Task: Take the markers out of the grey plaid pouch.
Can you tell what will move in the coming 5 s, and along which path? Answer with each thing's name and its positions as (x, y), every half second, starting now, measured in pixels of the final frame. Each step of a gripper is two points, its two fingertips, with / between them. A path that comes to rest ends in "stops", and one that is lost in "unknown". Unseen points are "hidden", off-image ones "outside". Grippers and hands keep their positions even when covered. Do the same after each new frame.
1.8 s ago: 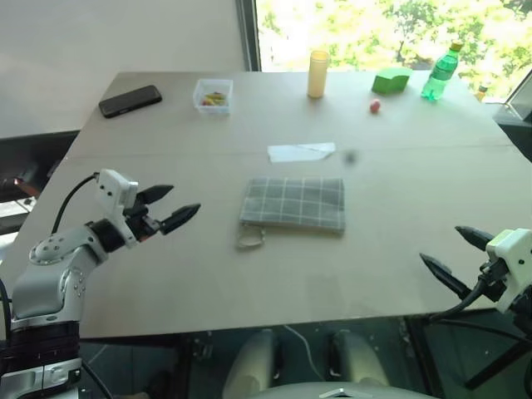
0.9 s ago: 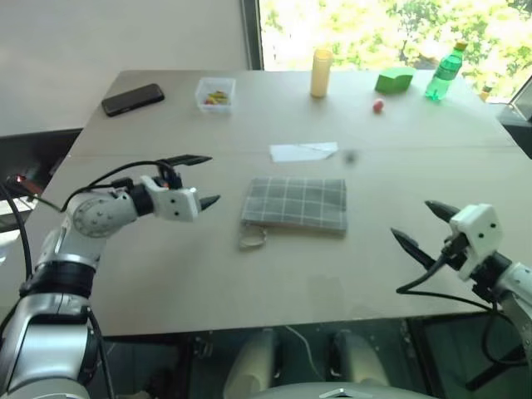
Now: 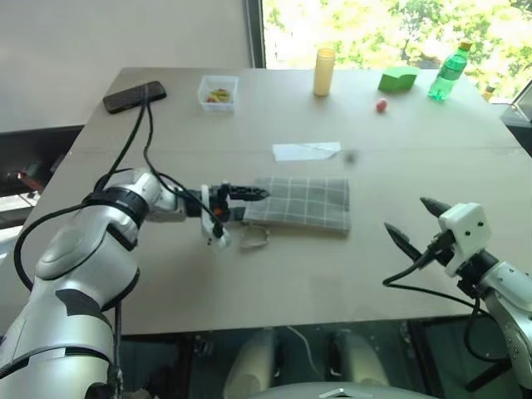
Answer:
grey plaid pouch: (297, 204) (314, 184) (332, 164) (337, 156) (331, 163) (322, 171) (315, 174) (311, 176) (310, 180) (305, 184) (306, 186)
left gripper: (270, 195)/(264, 213) (284, 177)/(280, 191) (298, 159)/(296, 170) (303, 154)/(303, 163) (302, 160)/(301, 168) (298, 168)/(298, 175) (287, 167)/(287, 175) (282, 168)/(282, 176) (287, 171)/(285, 180) (290, 174)/(288, 182) (283, 185)/(282, 195)
right gripper: (384, 222)/(420, 198) (355, 208)/(386, 185) (327, 194)/(353, 172) (315, 178)/(335, 163) (319, 170)/(331, 162) (341, 159)/(345, 155) (368, 178)/(377, 172) (365, 178)/(372, 172) (327, 177)/(333, 173) (303, 183)/(310, 176) (303, 191)/(308, 180)

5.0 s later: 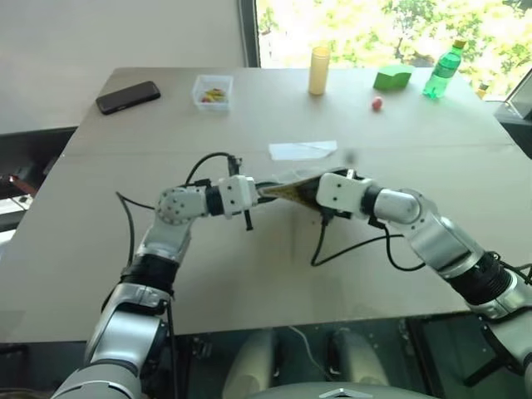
grey plaid pouch: (306, 186) (301, 188) (291, 179) (297, 181) (303, 183) (310, 186) (301, 185) (288, 182) (295, 184) (303, 184) (309, 187)
pale highlighter with green cap: hidden hidden hidden hidden hidden hidden hidden hidden hidden (318, 185) (361, 140)
left gripper: (283, 185)/(282, 195) (277, 188)/(277, 199) (275, 189)/(275, 198) (280, 185)/(280, 193) (284, 181)/(285, 188) (288, 186)/(288, 194) (287, 192)/(288, 199) (276, 194)/(277, 201) (278, 190)/(279, 198) (280, 185)/(281, 192) (282, 185)/(283, 191)
right gripper: (303, 191)/(308, 180) (292, 195)/(299, 182) (277, 187)/(286, 172) (292, 187)/(300, 173) (307, 188)/(315, 174) (303, 191)/(312, 178) (283, 193)/(293, 178) (272, 185)/(283, 171) (284, 187)/(292, 177) (298, 187)/(304, 178) (351, 152)/(360, 143)

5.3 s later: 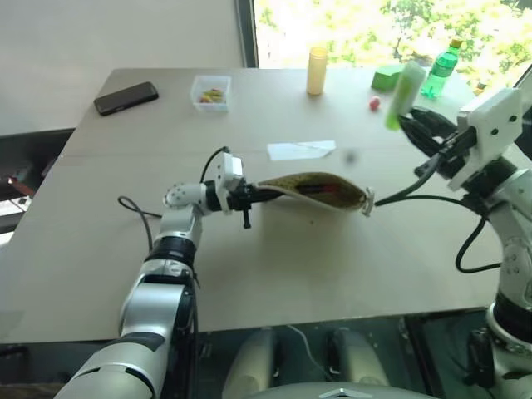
grey plaid pouch: (313, 190) (310, 195) (309, 196) (310, 196) (309, 196) (303, 188) (298, 183) (296, 185) (292, 188) (304, 187) (316, 187)
pale highlighter with green cap: (404, 96) (422, 197) stops
left gripper: (283, 187)/(284, 194) (280, 190)/(281, 197) (279, 191)/(280, 198) (283, 194)/(284, 200) (287, 204)/(288, 211) (284, 197)/(284, 205) (281, 192)/(281, 200) (279, 196)/(280, 204) (277, 199)/(277, 208) (283, 196)/(283, 204) (286, 187)/(287, 195)
right gripper: (398, 117)/(411, 109) (415, 200)/(423, 190) (380, 196)/(401, 174) (312, 200)/(328, 189) (296, 199)/(308, 185) (290, 192)/(304, 178) (285, 187)/(300, 174) (282, 190)/(296, 177) (278, 192)/(292, 178) (292, 192)/(305, 178) (308, 193)/(320, 179)

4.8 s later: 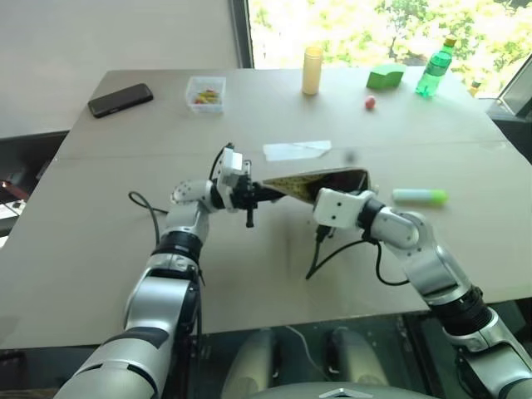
grey plaid pouch: (316, 185) (313, 187) (303, 182) (305, 186) (310, 191) (303, 184) (294, 177) (292, 176) (304, 181) (321, 190) (326, 187)
left gripper: (285, 187)/(286, 195) (286, 186)/(287, 194) (283, 184)/(283, 191) (286, 188)/(287, 195) (289, 193)/(289, 200) (285, 189)/(285, 197) (277, 187)/(278, 195) (276, 188)/(277, 195) (286, 190)/(287, 198) (300, 190)/(300, 199) (301, 188)/(301, 198)
right gripper: (305, 191)/(319, 178) (307, 193)/(317, 179) (292, 186)/(302, 173) (288, 188)/(300, 175) (291, 190)/(303, 178) (285, 184)/(298, 171) (276, 179)/(290, 165) (275, 178)/(289, 165) (287, 182)/(300, 169) (304, 190)/(317, 177) (305, 187)/(323, 175)

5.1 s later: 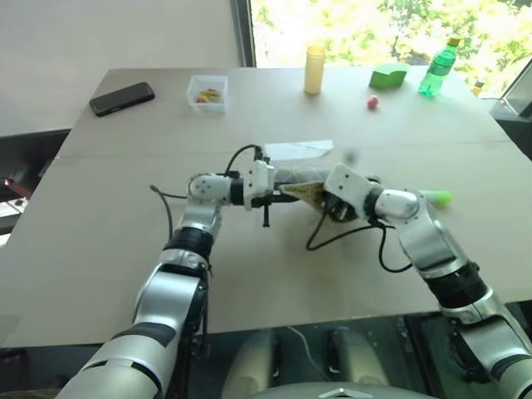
grey plaid pouch: (326, 186) (329, 184) (331, 175) (342, 167) (340, 163) (327, 161) (311, 160) (318, 170) (316, 173) (311, 176) (284, 183)
black marker with red cap: hidden hidden hidden hidden hidden (371, 174) (452, 174) (438, 170) (466, 179) (467, 198) hidden
left gripper: (300, 187)/(300, 198) (302, 183)/(302, 195) (308, 178)/(308, 190) (319, 168)/(320, 178) (320, 162)/(322, 170) (306, 162)/(308, 170) (288, 167)/(292, 175) (287, 180)/(290, 189) (284, 183)/(287, 193) (282, 188)/(285, 199) (268, 197)/(269, 214)
right gripper: (304, 186)/(323, 174) (310, 182)/(329, 172) (300, 170)/(316, 162) (308, 163)/(317, 156) (322, 163)/(329, 157) (358, 167)/(365, 161) (447, 175)/(454, 169) (431, 172)/(436, 165) (454, 172)/(463, 166) (439, 192)/(457, 180) (386, 192)/(421, 173)

